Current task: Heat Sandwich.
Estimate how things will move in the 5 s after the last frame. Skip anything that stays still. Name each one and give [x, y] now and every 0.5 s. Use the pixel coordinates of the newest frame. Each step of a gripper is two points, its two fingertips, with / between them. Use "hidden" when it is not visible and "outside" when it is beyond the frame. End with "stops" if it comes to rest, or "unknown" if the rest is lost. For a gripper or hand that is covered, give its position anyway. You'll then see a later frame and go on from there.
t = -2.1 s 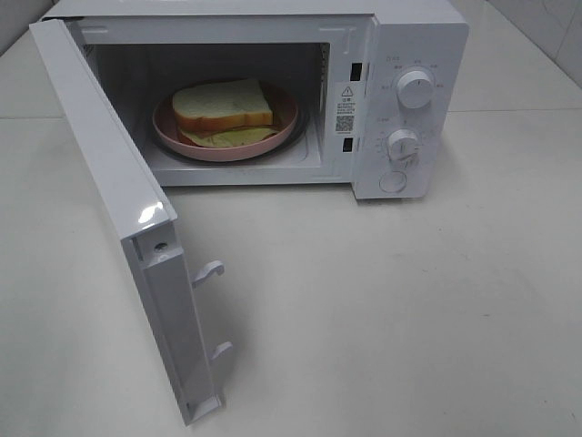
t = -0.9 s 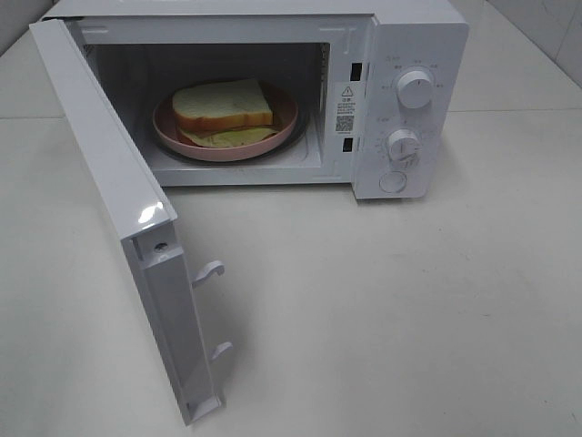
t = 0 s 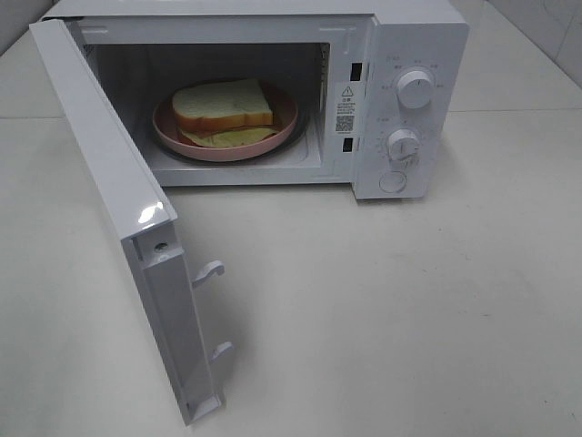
white microwave door: [123, 206] [123, 206] [123, 206] [123, 206] [123, 206] [123, 206] [123, 206] [147, 198] [188, 172] [216, 140] [218, 121]
left gripper: outside outside outside outside outside outside [67, 169]/[72, 176] [99, 167]/[104, 174] [158, 145]/[163, 152] [232, 109]/[237, 115] [286, 93]/[293, 97]

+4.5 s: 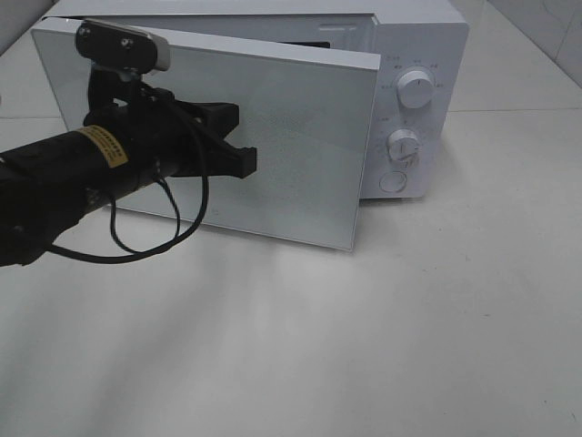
white microwave door: [216, 140] [218, 121] [218, 118] [218, 113] stops
left gripper: [232, 109]/[237, 115] [286, 93]/[293, 97] [316, 81]/[323, 85] [339, 76]/[346, 79] [343, 74]/[349, 77] [339, 92]/[346, 96] [314, 143]/[319, 148] [289, 194]/[293, 200] [224, 223]/[228, 230] [91, 198]/[93, 206] outside

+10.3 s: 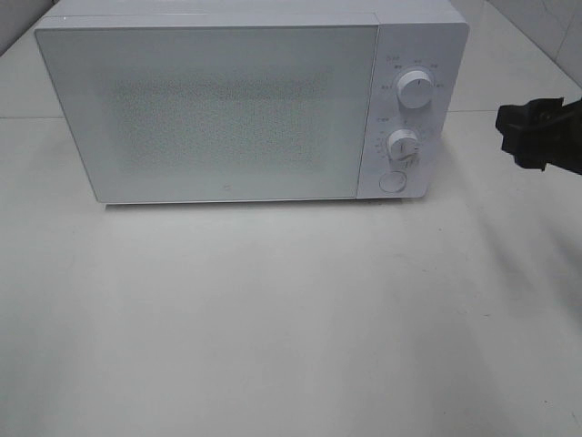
right gripper: [498, 118]/[504, 113] [451, 146]/[457, 141] [413, 170]/[420, 167] [399, 191]/[407, 188] [393, 164]/[404, 164] [377, 140]/[416, 142] [365, 140]/[429, 142] [373, 142]/[425, 143] [385, 143]/[418, 144] [389, 142]/[416, 147] [391, 138]/[415, 151]

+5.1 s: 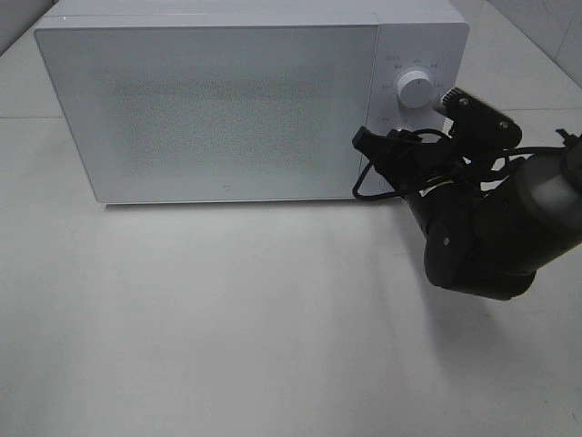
right gripper: [392, 137]/[415, 152] [398, 134]/[408, 156] [406, 132]/[400, 159] [410, 133]/[397, 157] [417, 124]/[405, 175] [419, 123]/[410, 190] [401, 151]/[398, 191] [382, 180]/[386, 192] [374, 223]/[380, 218] [397, 278]/[402, 270] [445, 281]/[449, 272]

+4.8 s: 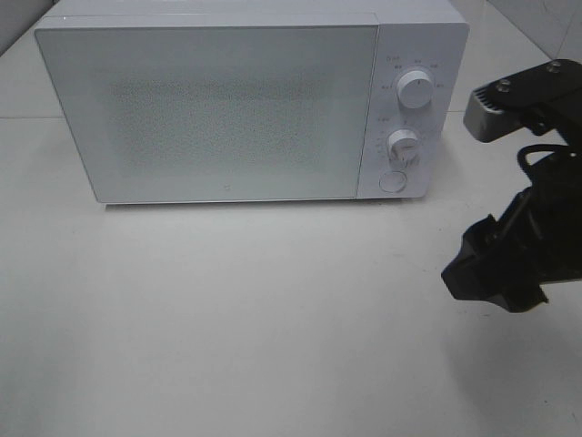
right gripper: [445, 281]/[449, 272] outside outside outside outside outside outside outside [508, 93]/[514, 85] [485, 136]/[491, 130] [435, 172]/[443, 168]

